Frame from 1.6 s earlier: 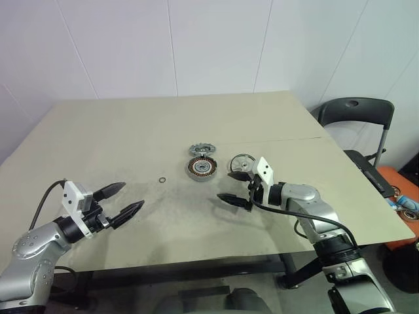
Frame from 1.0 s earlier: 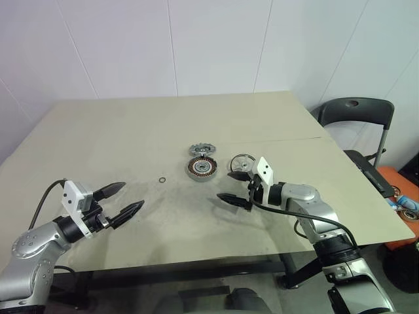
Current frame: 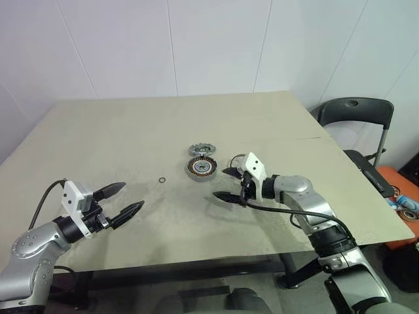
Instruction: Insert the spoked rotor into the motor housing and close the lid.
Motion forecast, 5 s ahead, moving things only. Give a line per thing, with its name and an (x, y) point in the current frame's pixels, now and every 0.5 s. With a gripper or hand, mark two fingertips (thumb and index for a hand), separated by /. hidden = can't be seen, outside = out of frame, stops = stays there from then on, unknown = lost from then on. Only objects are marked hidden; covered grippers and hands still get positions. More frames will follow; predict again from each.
motor housing with copper coils: (202, 168) (199, 168) (197, 168) (194, 178) (192, 190) (191, 201) (187, 203) (188, 203) (191, 203) (193, 203) (196, 203)
gray metal motor lid: (202, 150) (200, 150) (197, 150) (196, 158) (197, 168) (197, 176) (193, 177) (193, 177) (195, 177) (197, 177) (200, 177)
left gripper: (126, 183)/(144, 201) (126, 186)/(145, 204) (127, 189)/(145, 207) (127, 189)/(145, 206) (126, 189)/(145, 206) (126, 187)/(145, 205) (125, 187)/(144, 204) (125, 184)/(145, 200) (135, 176)/(157, 188) (149, 172)/(169, 182) (154, 173)/(174, 182)
right gripper: (222, 171)/(212, 193) (211, 170)/(205, 191) (200, 170)/(198, 190) (197, 179)/(197, 195) (196, 191)/(197, 203) (197, 203)/(196, 213) (194, 200)/(192, 217) (198, 187)/(196, 218) (216, 177)/(214, 204) (232, 171)/(228, 196) (232, 172)/(228, 197)

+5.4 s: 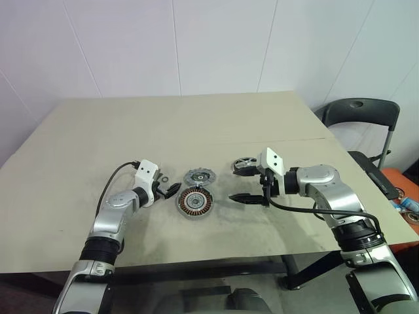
small metal washer: (165, 179) (165, 179) (165, 179) (173, 188) (190, 198) stops
left gripper: (162, 174)/(181, 183) (161, 175)/(179, 184) (164, 177)/(168, 179) (172, 185)/(176, 189) (190, 194)/(192, 200) (194, 196)/(196, 203) (194, 196)/(196, 203) (193, 196)/(196, 203) (194, 193)/(196, 204) (184, 179)/(188, 198) (160, 163)/(169, 186)
right gripper: (232, 173)/(228, 197) (233, 173)/(229, 196) (234, 171)/(230, 195) (234, 171)/(230, 194) (234, 171)/(230, 194) (234, 172)/(230, 195) (234, 174)/(229, 198) (234, 173)/(228, 198) (234, 173)/(228, 197) (229, 172)/(223, 196) (212, 175)/(207, 194)

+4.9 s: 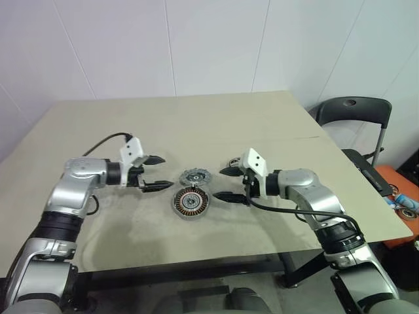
left gripper: (166, 160)/(174, 183) (136, 175)/(150, 195) (133, 175)/(148, 194) (133, 175)/(148, 194) (133, 173)/(149, 193) (133, 173)/(149, 193) (133, 175)/(149, 194) (133, 177)/(148, 196) (133, 177)/(149, 197) stops
right gripper: (219, 171)/(213, 194) (184, 190)/(184, 193) (188, 198)/(188, 201) (185, 199)/(185, 201) (190, 193)/(190, 196) (188, 193)/(188, 195) (191, 188)/(191, 190) (215, 169)/(217, 172) (249, 151)/(253, 155) (249, 154)/(261, 166) (241, 155)/(250, 172)

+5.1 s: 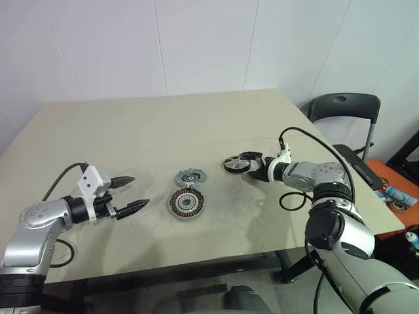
spoked rotor: (236, 165) (236, 166) (227, 167) (209, 172) (194, 186) (182, 198) (181, 199) (179, 199) (177, 199) (175, 202) (173, 206)
left gripper: (136, 178)/(150, 200) (136, 179)/(150, 200) (135, 179)/(149, 201) (136, 182)/(148, 205) (138, 189)/(150, 214) (139, 194)/(151, 221) (136, 191)/(147, 218) (136, 192)/(147, 219) (136, 192)/(147, 219) (136, 190)/(147, 217) (136, 189)/(148, 216)
right gripper: (239, 155)/(248, 173) (240, 161)/(246, 171) (233, 164)/(237, 169) (216, 168)/(221, 173) (200, 181)/(206, 186) (189, 193)/(194, 198) (187, 194)/(193, 200) (186, 194)/(192, 200) (184, 195)/(190, 200) (180, 192)/(192, 201) (177, 187)/(193, 200)

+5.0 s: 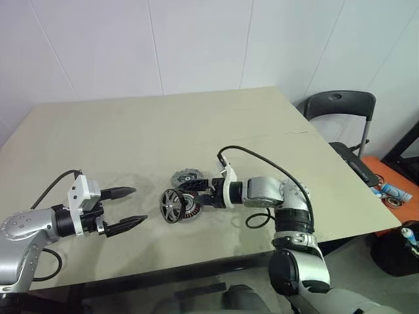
spoked rotor: (173, 206) (173, 207) (173, 206) (175, 204) (179, 202) (181, 202) (182, 201) (182, 201) (187, 196) stops
right gripper: (177, 187)/(193, 200) (187, 167)/(192, 171) (177, 189)/(182, 192) (177, 197)/(182, 201) (181, 193)/(185, 197) (186, 187)/(191, 190) (186, 183)/(194, 190) (170, 200)/(185, 205) (177, 194)/(190, 200) (185, 195)/(194, 196) (194, 188)/(200, 189)

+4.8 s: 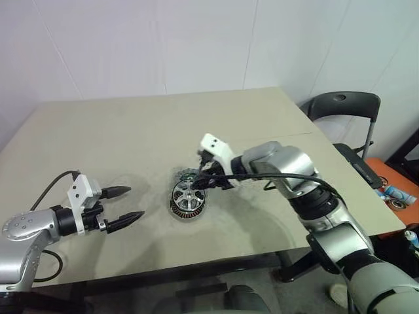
right gripper: (191, 186)/(197, 186) (199, 190)/(206, 194) (194, 194)/(202, 197) (196, 190)/(202, 193) (194, 187)/(200, 190) (197, 190)/(203, 193) (198, 191)/(203, 194) (197, 191)/(203, 193) (195, 184)/(201, 187) (196, 175)/(196, 183) (191, 190)/(188, 197)
human hand: outside outside (395, 167)/(388, 165) (362, 155)/(355, 154) (359, 154)/(350, 156) (359, 155)/(350, 157) (362, 157)/(352, 158) (367, 159)/(358, 159) (376, 161)/(367, 161) (377, 152)/(367, 152) (287, 145)/(271, 147)

